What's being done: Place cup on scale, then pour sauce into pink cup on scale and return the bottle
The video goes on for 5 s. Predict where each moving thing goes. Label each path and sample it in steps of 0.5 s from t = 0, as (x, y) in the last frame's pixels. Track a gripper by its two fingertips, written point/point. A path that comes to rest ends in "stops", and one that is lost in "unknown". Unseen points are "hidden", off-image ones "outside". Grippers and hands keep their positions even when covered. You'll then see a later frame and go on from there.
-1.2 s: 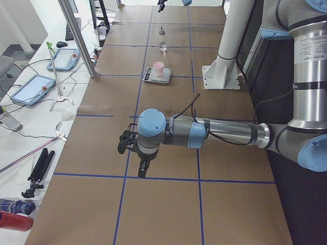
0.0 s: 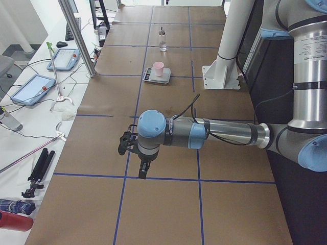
robot's left gripper: (144, 175)/(149, 156) (144, 174)/(149, 155) (144, 175)/(149, 156) (148, 177)/(153, 159) (149, 178)/(155, 160) stops

